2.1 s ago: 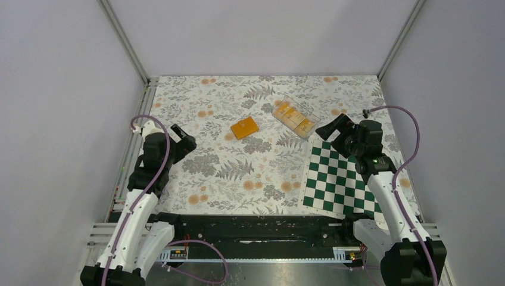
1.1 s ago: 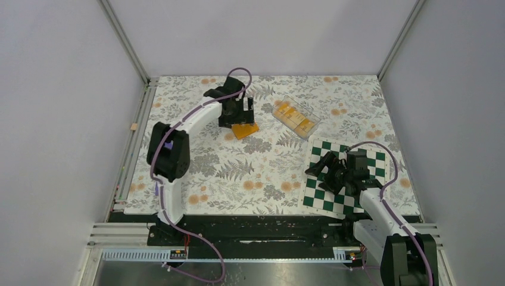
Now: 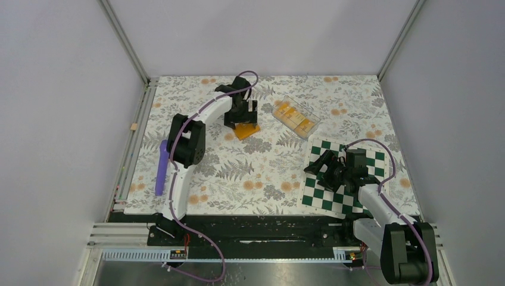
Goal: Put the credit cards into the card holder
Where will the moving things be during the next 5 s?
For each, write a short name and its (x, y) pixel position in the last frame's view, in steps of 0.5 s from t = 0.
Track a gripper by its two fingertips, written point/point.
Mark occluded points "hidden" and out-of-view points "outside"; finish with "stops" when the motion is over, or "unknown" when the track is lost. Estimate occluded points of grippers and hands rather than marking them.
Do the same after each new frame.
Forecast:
orange card holder: (246, 129) (251, 135) hidden (253, 138) (250, 140) (248, 148) (251, 174) (253, 175) (257, 175) (258, 174) (259, 168)
robot's left gripper: (236, 129)/(255, 127) (244, 143)/(260, 145) (240, 165)/(257, 169) (242, 143)/(263, 147) (239, 140)/(259, 144) (241, 154)/(254, 157) (236, 182)/(258, 185) (235, 176)/(254, 173) (252, 181)/(259, 179) (251, 186)/(258, 183) (245, 179)/(258, 175)
robot's right gripper: (305, 170)/(317, 181) (306, 171)/(319, 182) (307, 172)/(320, 184) (307, 173)/(320, 184) (306, 172)/(319, 184) (303, 171)/(316, 182) (292, 181)/(306, 190) (276, 177)/(288, 185) (265, 173)/(273, 180) (267, 175)/(267, 175) (268, 166)/(268, 166)

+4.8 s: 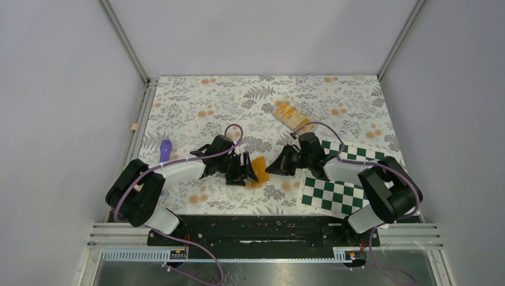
orange card holder: (257, 171) (261, 164) (261, 161) (259, 158) (261, 164) (266, 177) (268, 180) (272, 184) (274, 185) stops
robot's left gripper: (246, 184)/(258, 180) (248, 179)/(260, 174) (255, 170)/(260, 167) (256, 168)/(256, 167) (253, 181)/(254, 181) (258, 185)/(259, 185) (247, 170)/(264, 177) (259, 168)/(277, 179) (260, 171)/(275, 180) (268, 178)/(275, 182) (250, 192)/(253, 194)
robot's right gripper: (266, 170)/(266, 170) (269, 163)/(269, 163) (268, 161)/(268, 161) (268, 163)/(277, 170) (272, 170)/(285, 168) (271, 180)/(273, 180) (273, 181)/(273, 181) (276, 183)/(276, 183) (278, 185)/(278, 185) stops

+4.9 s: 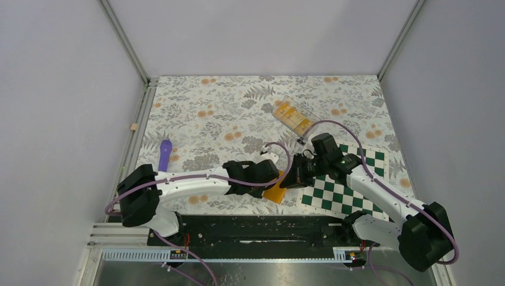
orange card holder: (275, 186) (275, 186) (275, 186) (275, 187) (275, 188) (267, 189) (261, 178) (264, 183) (269, 189) stops
robot's left gripper: (257, 188)/(260, 190) (243, 182)/(258, 187) (256, 181)/(273, 187) (257, 178)/(266, 181) (261, 181)/(267, 182) (260, 181)/(261, 181) (247, 160)/(248, 160) (252, 167)/(253, 168) (258, 171)/(259, 172) (263, 171)/(264, 171) (238, 160)/(252, 166)
robot's right gripper: (281, 186)/(281, 186) (280, 186)/(281, 186) (281, 186)/(281, 186) (280, 187)/(281, 187) (280, 188)/(281, 188) (276, 186)/(287, 189) (281, 171)/(295, 166) (275, 175)/(283, 164) (268, 186)/(277, 171) (266, 179)/(266, 179) (270, 180)/(270, 180)

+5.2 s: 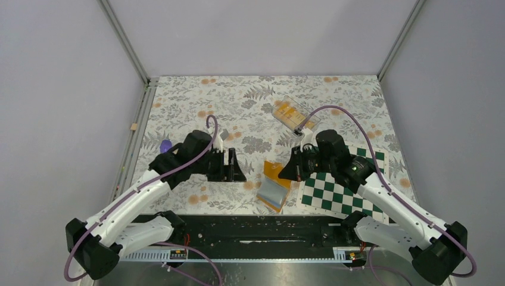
orange card holder: (274, 186) (273, 191) (273, 192) (273, 194) (273, 196) (273, 199) (275, 200) (273, 199) (267, 194) (261, 192) (257, 195)
robot's left gripper: (232, 178)/(246, 178) (244, 192)/(255, 191) (251, 190)/(259, 189) (253, 188)/(260, 188) (252, 188)/(261, 188) (252, 188)/(261, 189) (249, 192)/(258, 194) (252, 192)/(264, 196) (254, 190)/(263, 192) (261, 185)/(264, 186) (259, 187)/(260, 187)
robot's right gripper: (279, 176)/(279, 176) (277, 180)/(277, 180) (276, 181)/(276, 181) (277, 183)/(277, 183) (276, 185)/(276, 185) (275, 187)/(275, 187) (277, 189)/(277, 189) (275, 188)/(275, 188) (270, 182)/(270, 182) (266, 178)/(266, 178) (265, 176)/(269, 177)

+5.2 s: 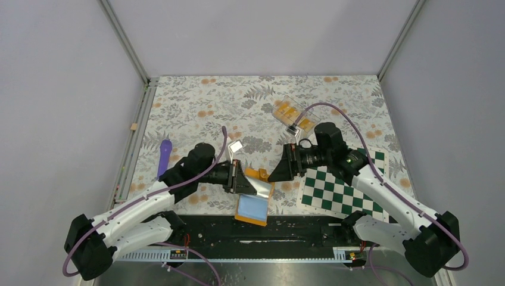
orange card holder: (255, 197) (255, 197) (258, 187) (261, 178) (262, 180) (261, 184) (264, 181) (268, 176) (273, 179) (273, 183) (272, 187)
robot's left gripper: (256, 191)/(257, 191) (260, 192)/(260, 192) (254, 194)/(260, 197) (257, 197)/(257, 197) (254, 201)/(255, 201) (255, 205)/(255, 205) (254, 204)/(255, 205) (261, 192)/(261, 193) (252, 181)/(262, 184) (232, 176)/(245, 181) (237, 178)/(249, 182)
robot's right gripper: (268, 179)/(276, 176) (264, 197)/(270, 190) (264, 185)/(264, 185) (266, 176)/(271, 177) (270, 181)/(279, 179) (268, 180)/(268, 180) (269, 176)/(269, 176) (273, 176)/(273, 176) (278, 183)/(278, 183) (278, 184)/(278, 184) (279, 188)/(279, 188)

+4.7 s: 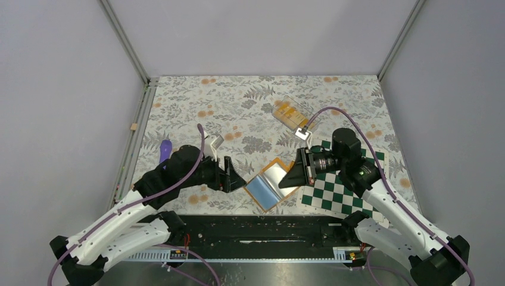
orange card holder: (271, 185) (273, 188) (276, 189) (280, 182) (282, 181) (282, 182) (282, 183) stops
robot's left gripper: (232, 177)/(246, 182) (239, 178)/(250, 183) (243, 176)/(252, 181) (254, 182)/(266, 184) (262, 184)/(275, 184) (265, 181)/(278, 181) (261, 186)/(271, 186) (266, 182)/(276, 182) (265, 185)/(273, 185) (270, 183)/(278, 182) (271, 184)/(276, 183)

